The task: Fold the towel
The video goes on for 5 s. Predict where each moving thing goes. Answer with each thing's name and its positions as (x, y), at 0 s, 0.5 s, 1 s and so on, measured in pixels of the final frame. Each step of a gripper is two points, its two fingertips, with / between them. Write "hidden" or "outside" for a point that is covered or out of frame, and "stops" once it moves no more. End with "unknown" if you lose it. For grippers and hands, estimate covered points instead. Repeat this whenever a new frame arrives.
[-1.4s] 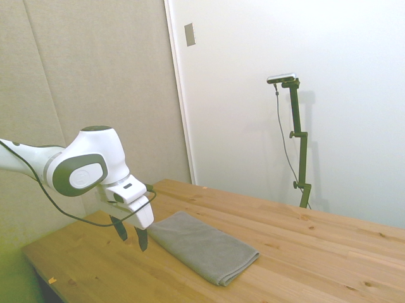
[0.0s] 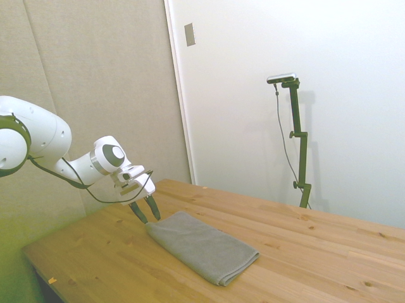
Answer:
gray towel: (203, 247) (203, 247) (203, 247) (203, 246) (202, 247) (200, 247) (199, 245) (202, 246) (213, 251) (223, 255) (230, 258)
gripper: (158, 218)/(146, 221) (160, 219)/(149, 224) (172, 222)/(161, 227) (175, 223)/(164, 228) (170, 226)/(163, 228) (160, 229)/(155, 230) (160, 222)/(160, 222) (181, 204)/(181, 204) (213, 218)/(213, 218) (234, 226)/(234, 226) (223, 232)/(213, 225)

